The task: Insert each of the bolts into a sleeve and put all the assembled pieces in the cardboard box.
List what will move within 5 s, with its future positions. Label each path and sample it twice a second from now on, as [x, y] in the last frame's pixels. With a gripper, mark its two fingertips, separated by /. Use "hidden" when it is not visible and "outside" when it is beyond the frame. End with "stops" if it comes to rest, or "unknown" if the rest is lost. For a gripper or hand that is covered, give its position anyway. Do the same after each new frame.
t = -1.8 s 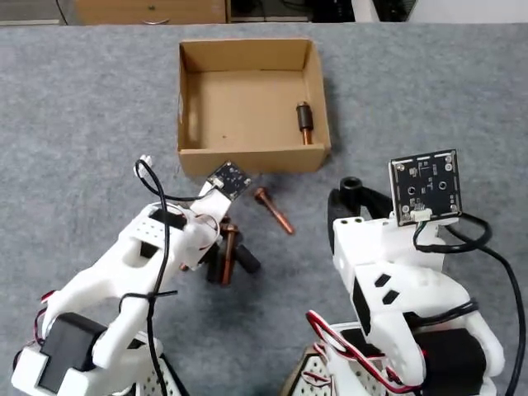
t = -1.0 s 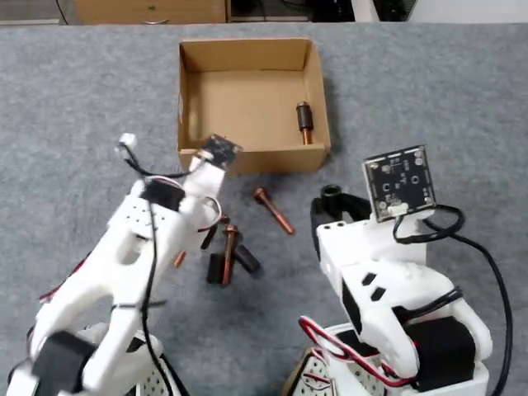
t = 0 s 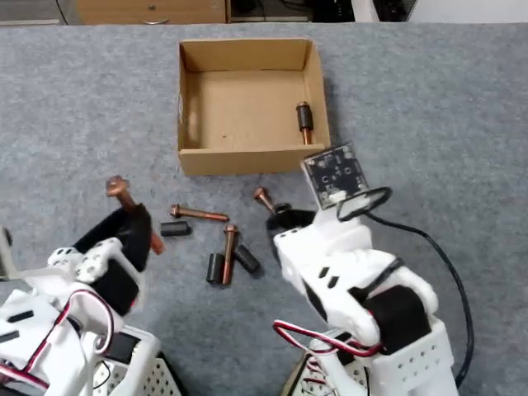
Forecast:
copper bolt: [136, 215] [129, 185] [157, 191] [177, 197] [165, 203] [174, 218] [179, 217] [186, 218] [193, 220] [192, 223] [191, 226]
black sleeve: [285, 216] [232, 239] [217, 246] [206, 253] [206, 258] [206, 258] [207, 263] stops
left gripper: [124, 208]/[142, 206] [116, 181]/[133, 175] [145, 184]/[162, 183] [165, 189]/[183, 190] [153, 196]/[172, 196] [163, 208]/[181, 209] [167, 206]/[185, 209] [175, 206]/[193, 211] [181, 209]/[200, 213] [180, 212]/[199, 215] [178, 216]/[198, 220]
right gripper: [271, 222]/[294, 214] [219, 250]/[240, 233] [205, 256]/[225, 239] [193, 262]/[213, 244] [192, 266]/[211, 248] [192, 266]/[211, 248] [193, 271]/[211, 251] [193, 275]/[212, 255] stops

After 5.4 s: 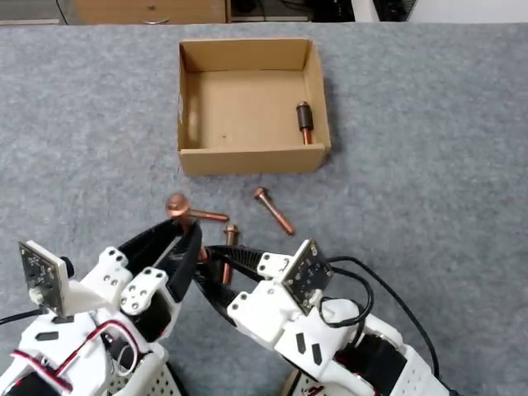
copper bolt: [190, 229] [202, 251] [212, 265] [240, 246] [306, 179] [299, 92] hidden hidden hidden [292, 128] [292, 128]
black sleeve: [210, 263] [210, 264] [212, 267] [239, 245] [306, 179] [298, 94] hidden hidden hidden [291, 125] [291, 125]
left gripper: [177, 220]/[196, 224] [183, 240]/[213, 253] [191, 248]/[229, 268] [177, 240]/[218, 260] [119, 231]/[133, 236] [94, 233]/[101, 235] [96, 243]/[103, 245] [102, 254]/[109, 256] [105, 258]/[111, 261] stops
right gripper: [196, 272]/[211, 251] [200, 275]/[214, 251] [204, 278]/[220, 251] [230, 254]/[250, 228] [292, 176]/[321, 169] [284, 88]/[313, 86] [287, 84]/[313, 82] [298, 101]/[320, 100] [294, 114]/[316, 112] [280, 124]/[303, 120] [287, 106]/[315, 104]

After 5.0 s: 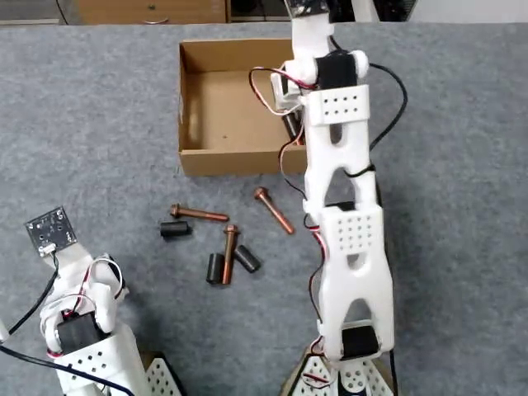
black sleeve: [247, 258] [247, 258] hidden hidden hidden hidden hidden hidden hidden hidden [360, 191]
left gripper: [105, 258]/[111, 261] [105, 258]/[111, 261] [105, 258]/[111, 261] [105, 258]/[111, 261] [105, 258]/[111, 261] [105, 258]/[111, 261] [105, 258]/[111, 261] [105, 258]/[111, 261] [120, 249]/[135, 249] [136, 239]/[158, 238] [155, 232]/[184, 230]
right gripper: [287, 106]/[315, 104] [301, 131]/[331, 125] [269, 208]/[294, 195] [241, 262]/[262, 243] [236, 266]/[257, 245] [233, 267]/[255, 248] [228, 263]/[250, 247] [230, 259]/[247, 247] [269, 235]/[290, 227] [309, 210]/[333, 207] [343, 191]/[370, 191]

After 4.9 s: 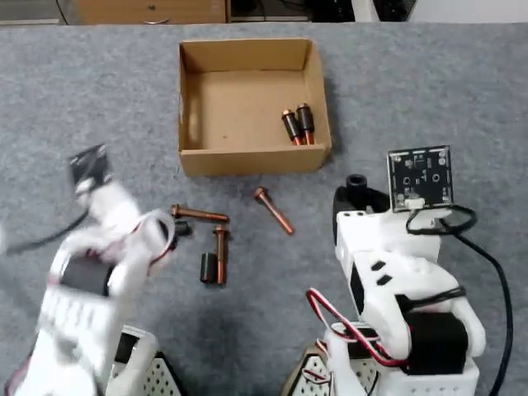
copper bolt: [221, 254] [221, 254] [221, 254] [221, 254] [219, 254] [220, 253] [208, 227] [164, 228] [134, 226] [124, 221] [136, 218]
black sleeve: [356, 191] [372, 193] [388, 196] [389, 190] [389, 190] [378, 197] [353, 174] [294, 189] [249, 210] [222, 238] [205, 257]
left gripper: [148, 231]/[177, 229] [180, 237]/[212, 237] [212, 243]/[248, 246] [209, 243]/[233, 243] [212, 246]/[230, 247] [214, 243]/[228, 243] [200, 215]/[214, 215] [156, 218]/[172, 212] [125, 218]/[142, 210] [112, 214]/[128, 206] [121, 210]/[138, 204]
right gripper: [340, 191]/[367, 191] [356, 192]/[383, 195] [371, 194]/[398, 199] [372, 188]/[400, 195] [372, 188]/[400, 195] [361, 196]/[389, 200] [338, 174]/[365, 175] [282, 193]/[305, 186] [237, 217]/[258, 204] [212, 248]/[232, 232] [193, 266]/[213, 247]

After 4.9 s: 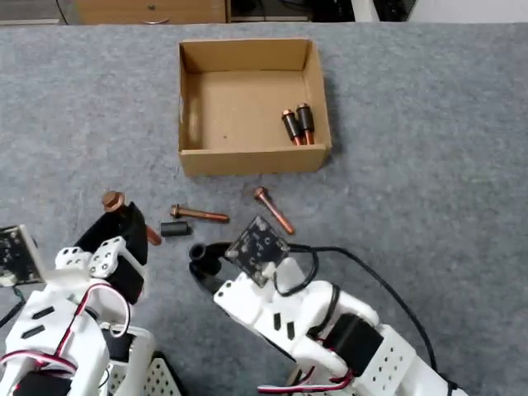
copper bolt: [131, 218] [154, 219] [170, 205] [183, 220] [184, 221] [185, 222] [187, 223] [189, 231] [198, 245] [208, 255] [224, 247]
black sleeve: [204, 258] [209, 254] [214, 250] [214, 251] [218, 254] [216, 255] [215, 256] [217, 259] [218, 261] [219, 262] [230, 251]
left gripper: [116, 210]/[134, 204] [142, 208]/[158, 204] [157, 196]/[172, 191] [169, 210]/[185, 205] [170, 210]/[186, 205] [171, 211]/[188, 207] [173, 213]/[189, 209] [175, 222]/[193, 218] [182, 237]/[201, 233] [189, 247]/[215, 245] [184, 238]/[218, 240]
right gripper: [191, 266]/[212, 247] [197, 263]/[217, 245] [201, 260]/[221, 241] [201, 260]/[221, 242] [205, 264]/[225, 245] [203, 265]/[223, 246] [202, 265]/[222, 245] [204, 268]/[223, 248] [206, 271]/[225, 249] [207, 272]/[226, 250] [217, 260]/[237, 239]

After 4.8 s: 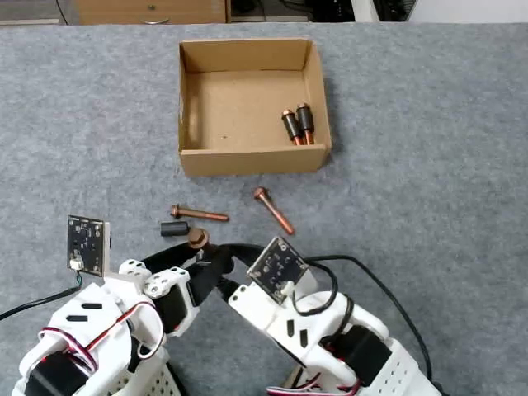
copper bolt: [212, 255] [242, 234] [273, 210] [306, 174] [310, 130] [296, 99] [281, 111] [274, 123] stops
black sleeve: [219, 261] [245, 236] [272, 210] [305, 175] [309, 129] [303, 92] hidden [273, 117] stops
left gripper: [192, 247]/[229, 251] [172, 224]/[202, 224] [145, 207]/[168, 206] [107, 223]/[116, 225] [106, 247]/[114, 248] stops
right gripper: [208, 271]/[227, 249] [232, 243]/[253, 225] [258, 213]/[281, 199] [291, 174]/[318, 166] [295, 130]/[321, 123] [283, 100]/[307, 93] [271, 112]/[294, 106] [268, 116]/[292, 112] [289, 99]/[318, 95] [320, 85]/[354, 82] [335, 127]/[372, 123]

